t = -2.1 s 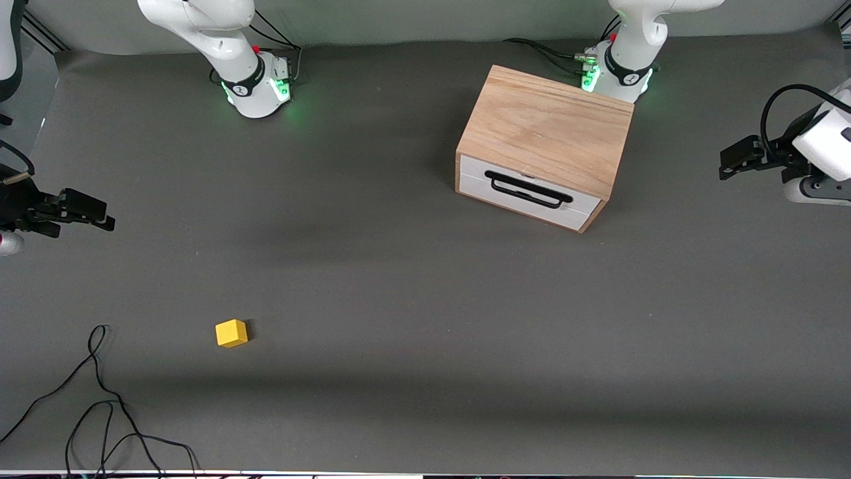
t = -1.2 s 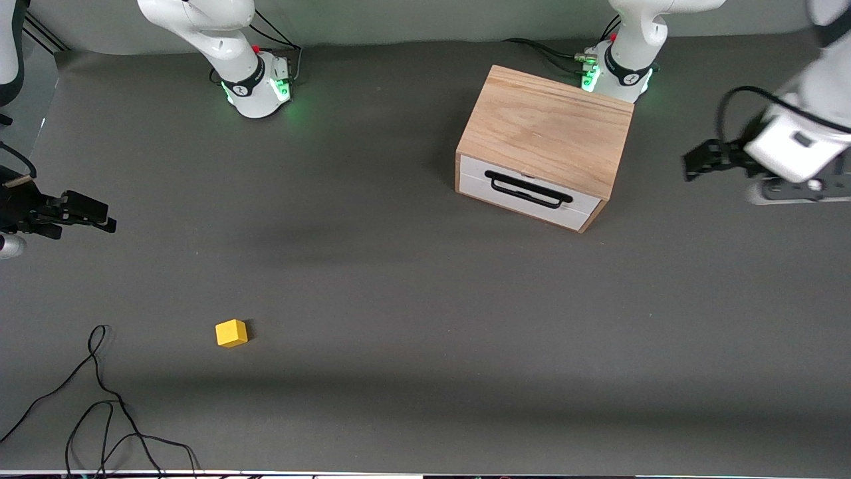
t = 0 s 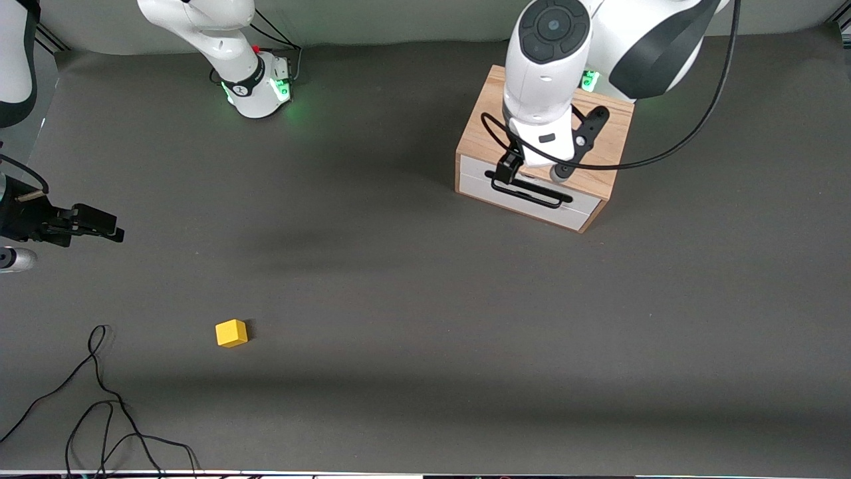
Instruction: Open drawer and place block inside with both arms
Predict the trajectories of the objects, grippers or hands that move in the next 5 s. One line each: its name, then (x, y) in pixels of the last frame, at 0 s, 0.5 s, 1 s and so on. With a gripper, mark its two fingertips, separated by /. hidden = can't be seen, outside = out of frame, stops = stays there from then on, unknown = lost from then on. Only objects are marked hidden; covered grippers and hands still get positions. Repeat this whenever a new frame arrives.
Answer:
white-fronted wooden drawer: (537, 166) (537, 166) (537, 166) (537, 166) (537, 166) (537, 167) (535, 172) (531, 182) (526, 192) (520, 205) (517, 212)
robot's left gripper: (510, 175)/(535, 136) (511, 202)/(534, 164) (507, 212)/(527, 178) (511, 219)/(531, 186) (511, 228)/(528, 195) (510, 231)/(527, 198) (506, 240)/(523, 207) (501, 252)/(517, 219) (498, 264)/(513, 229) (487, 280)/(502, 245) (482, 290)/(497, 255)
robot's right gripper: (72, 241)/(121, 237) (89, 254)/(138, 249) (111, 287)/(157, 282) (113, 293)/(159, 288) (119, 302)/(165, 297) (117, 306)/(163, 301) (118, 306)/(164, 302) (135, 322)/(178, 318) (170, 338)/(210, 333) (194, 343)/(232, 337) (205, 341)/(240, 335)

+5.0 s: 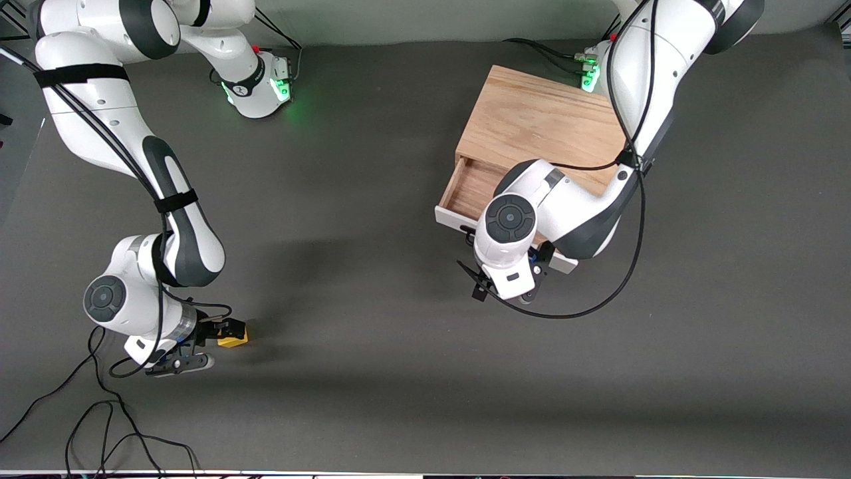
yellow block: (231, 333) (231, 333) (231, 333) (232, 333) (235, 329) (246, 294) (356, 229) (460, 191) (477, 203) (483, 205) hidden
robot's left gripper: (482, 289)/(497, 254) (483, 302)/(499, 265) (564, 270)/(588, 228) (669, 217)/(712, 186) (729, 182)/(785, 172) (728, 178)/(786, 175) (729, 181)/(788, 179) stops
robot's right gripper: (204, 342)/(240, 336) (210, 339)/(245, 333) (217, 337)/(250, 331) (225, 339)/(244, 335) (229, 335)/(250, 333) (237, 296)/(261, 296) (355, 223)/(382, 229) (441, 201)/(465, 208) (463, 201)/(484, 209) (470, 206)/(490, 214) (472, 211)/(492, 218)

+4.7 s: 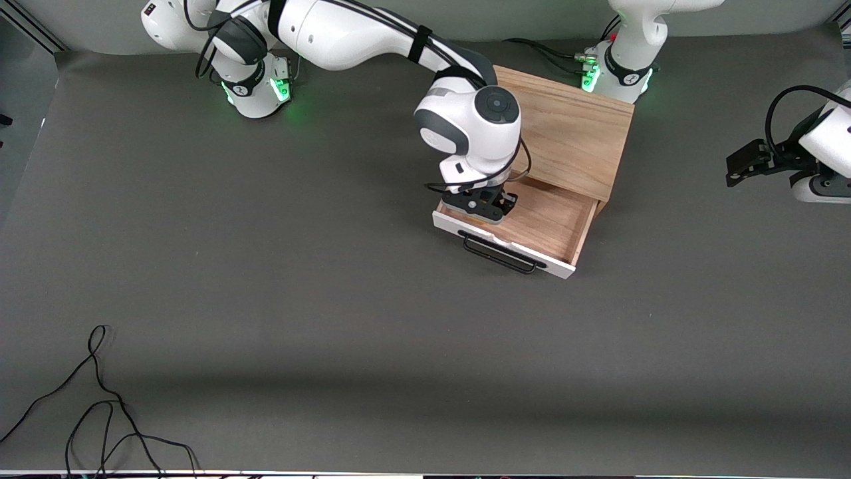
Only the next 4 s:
robot's right gripper: (470, 209)/(491, 216) (473, 211)/(494, 219) (479, 212)/(499, 218) (478, 209)/(505, 218) (473, 205)/(512, 217) (393, 235)/(435, 252) (258, 263)/(303, 276) (149, 273)/(195, 279) (96, 239)/(142, 245)

